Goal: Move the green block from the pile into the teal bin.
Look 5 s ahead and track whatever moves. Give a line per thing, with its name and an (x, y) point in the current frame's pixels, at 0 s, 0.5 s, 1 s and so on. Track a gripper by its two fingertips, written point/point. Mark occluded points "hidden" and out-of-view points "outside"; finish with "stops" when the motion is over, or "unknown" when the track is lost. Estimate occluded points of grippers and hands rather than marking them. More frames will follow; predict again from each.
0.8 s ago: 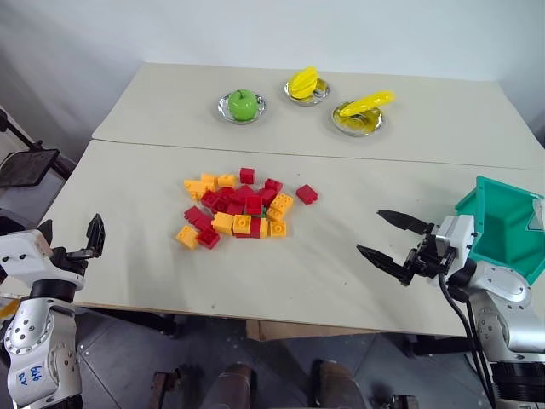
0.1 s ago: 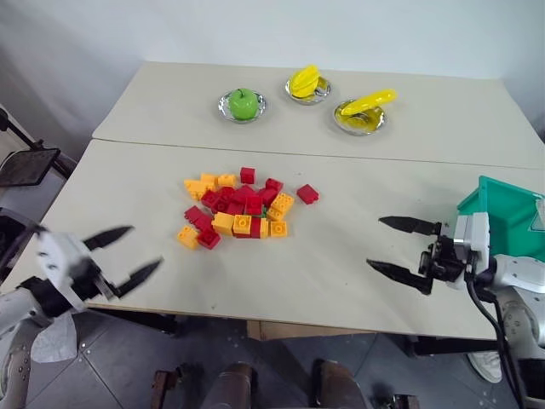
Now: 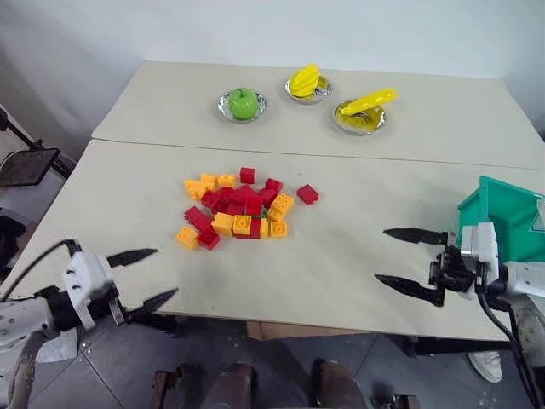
green block: (257, 211) (253, 211) (251, 207) (253, 198) (254, 197) (254, 197) (254, 197) (254, 197) (254, 198) (256, 193) (318, 214)
left gripper: (158, 250)/(179, 289) (217, 248)/(226, 267) (256, 228)/(258, 233) (253, 200)/(254, 203) (245, 219)/(246, 223) (239, 202)/(243, 215) (233, 186)/(240, 206) (239, 181)/(247, 206) (253, 188)/(259, 211) (255, 184)/(260, 205) (316, 203)/(319, 225)
right gripper: (382, 231)/(374, 274) (390, 231)/(377, 275) (389, 229)/(372, 272) (376, 224)/(359, 266) (368, 222)/(352, 262) (363, 220)/(347, 261) (358, 218)/(343, 259) (358, 220)/(342, 260) (362, 222)/(344, 261) (368, 223)/(348, 260) (416, 233)/(387, 265)

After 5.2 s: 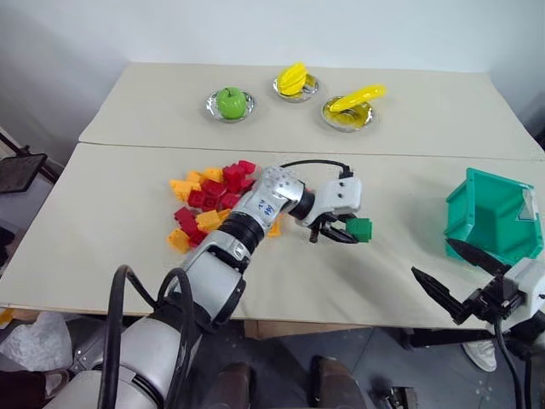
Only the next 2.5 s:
green block: (359, 230) (355, 239) (355, 239) (355, 239) (359, 239) (481, 204)
left gripper: (358, 218)/(359, 241) (353, 202)/(354, 236) (248, 204)/(254, 244) (227, 228)/(235, 271) (229, 207)/(242, 248) (248, 199)/(264, 239)
right gripper: (446, 239)/(411, 268) (443, 246)/(410, 277) (394, 219)/(381, 257) (347, 225)/(347, 261) (361, 229)/(353, 250) (488, 202)/(460, 208)

